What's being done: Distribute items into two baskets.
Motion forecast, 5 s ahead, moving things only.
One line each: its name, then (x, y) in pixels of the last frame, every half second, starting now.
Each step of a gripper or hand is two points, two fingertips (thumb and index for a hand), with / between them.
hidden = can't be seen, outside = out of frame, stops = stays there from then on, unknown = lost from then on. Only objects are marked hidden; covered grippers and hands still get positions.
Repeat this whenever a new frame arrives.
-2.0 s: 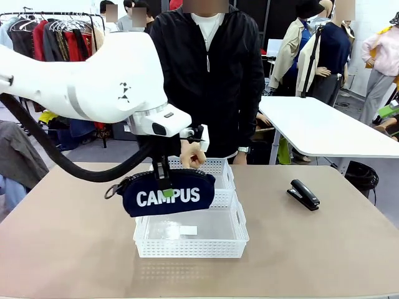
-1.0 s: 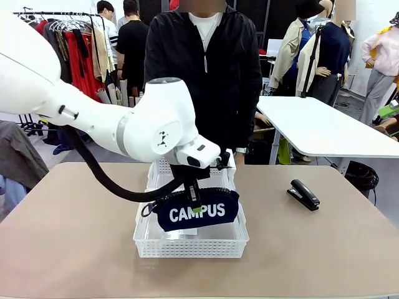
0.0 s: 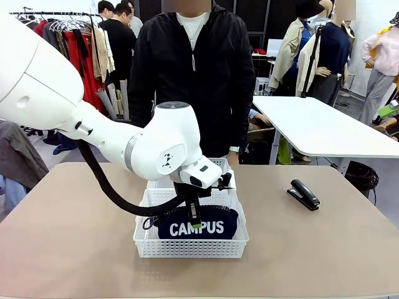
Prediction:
hand on the right: (225, 170)/(229, 178) (226, 168)/(230, 176) (237, 170)/(241, 178) (246, 173)/(250, 180) (244, 174)/(248, 181) (239, 173)/(243, 181) (239, 169)/(243, 177) (239, 164)/(244, 173) (238, 165)/(242, 174) stops
robot's left gripper: (199, 227)/(199, 225) (198, 227)/(197, 220) (194, 220)/(192, 202) (191, 214)/(188, 193) (192, 215)/(188, 193) (192, 215)/(188, 193) (192, 215)/(188, 193) (191, 214)/(188, 193) (174, 191)/(166, 175) (161, 167)/(149, 161) (115, 143)/(102, 148)

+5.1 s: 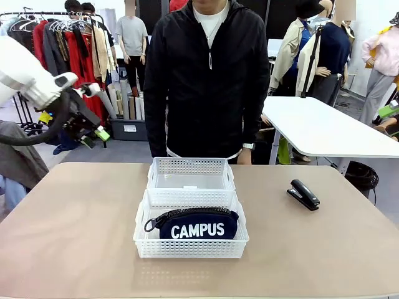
hand on the right: (237, 166)/(241, 175) (237, 166)/(241, 175) (239, 166)/(243, 175) (240, 166)/(244, 175) (241, 167)/(244, 176) (239, 159)/(238, 164) (254, 157)/(260, 165) (269, 154)/(283, 166) stops
robot's left gripper: (108, 140)/(96, 147) (78, 120)/(73, 132) (56, 124)/(55, 137) (53, 118)/(53, 131) stops
robot's right gripper: (388, 133)/(380, 115) (388, 133)/(380, 115) (388, 133)/(380, 115) (388, 133)/(380, 115) (388, 133)/(380, 115) (388, 133)/(380, 115) (388, 133)/(380, 115) (388, 133)/(380, 115) (375, 137)/(365, 122) (351, 156)/(337, 149) (335, 168)/(318, 168)

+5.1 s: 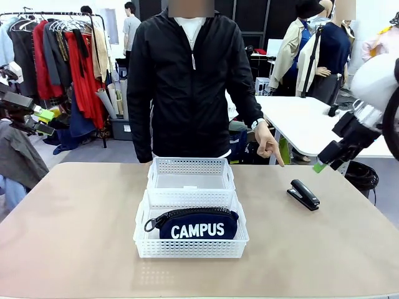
black stapler: (304, 195) (304, 195) (304, 195) (304, 195) (304, 195) (304, 195) (304, 195) (303, 195) (304, 195) (308, 185) (315, 168)
hand on the right: (268, 152)/(283, 166) (271, 156)/(286, 170) (271, 156)/(286, 170) (271, 156)/(286, 171) (271, 156)/(286, 171) (271, 158)/(286, 172) (271, 158)/(286, 173) (259, 156)/(270, 169) (238, 156)/(245, 166) (231, 165)/(236, 172) (232, 168)/(237, 175)
robot's right gripper: (333, 170)/(316, 171) (327, 180)/(310, 185) (323, 184)/(306, 191) (316, 184)/(300, 191) (315, 188)/(300, 196) (313, 191)/(299, 198) (307, 197)/(300, 201) (307, 199)/(301, 201) (307, 199)/(302, 201) (308, 190)/(303, 192) (321, 168)/(317, 172)

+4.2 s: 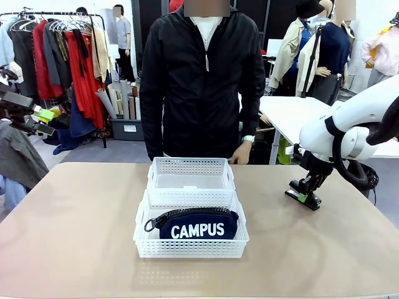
black stapler: (304, 195) (311, 178) (318, 161) (324, 155) (325, 156) (325, 156) (325, 156) (323, 156) (317, 156) (312, 155) (293, 154)
hand on the left: outside outside outside outside outside (175, 161)/(170, 169) (193, 136)/(187, 150) (194, 138)/(187, 156) stops
hand on the right: (231, 163)/(236, 169) (231, 166)/(237, 173) (232, 169)/(237, 177) (231, 171)/(235, 178) (230, 171)/(234, 178) (229, 171)/(233, 178) stops
robot's right gripper: (307, 198)/(301, 201) (314, 181)/(309, 183) (322, 161)/(319, 165) (328, 159)/(327, 163) (326, 160)/(325, 164) (327, 160)/(326, 165) (327, 160)/(326, 165) (327, 160)/(326, 165) (327, 160)/(326, 165) (320, 159)/(319, 164) (293, 157)/(293, 162)

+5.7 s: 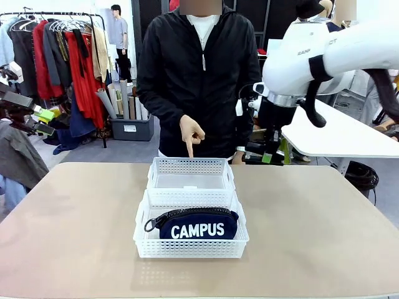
black stapler: (264, 154) (245, 155) (225, 158) (211, 161) (197, 167) (197, 173) (198, 179) (198, 183) stops
hand on the left: (198, 141)/(191, 158) (199, 141)/(192, 159) (198, 141)/(191, 159) (196, 140)/(190, 159) (195, 140)/(189, 159) (180, 151)/(174, 165) (165, 161)/(160, 171) (153, 169)/(148, 176) outside outside outside
robot's right gripper: (267, 157)/(267, 162) (247, 156)/(247, 161) (228, 159)/(228, 165) (212, 162)/(213, 168) (198, 169)/(200, 175) (196, 175)/(198, 180) (198, 182)/(199, 188) (200, 183)/(201, 189) (200, 183)/(200, 189) (199, 178)/(201, 191) (197, 170)/(199, 186)

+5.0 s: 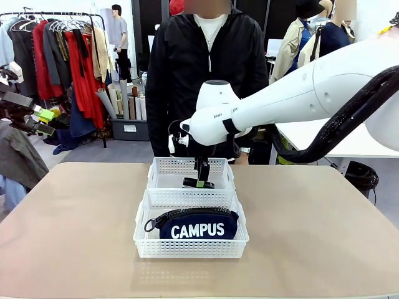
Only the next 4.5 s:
robot's right gripper: (197, 170)/(199, 186) (197, 170)/(199, 185) (197, 170)/(199, 186) (197, 170)/(199, 186) (198, 168)/(199, 184) (218, 147)/(215, 156) (244, 141)/(238, 142) (280, 131)/(273, 124) (301, 127)/(296, 117) (314, 135)/(311, 124)

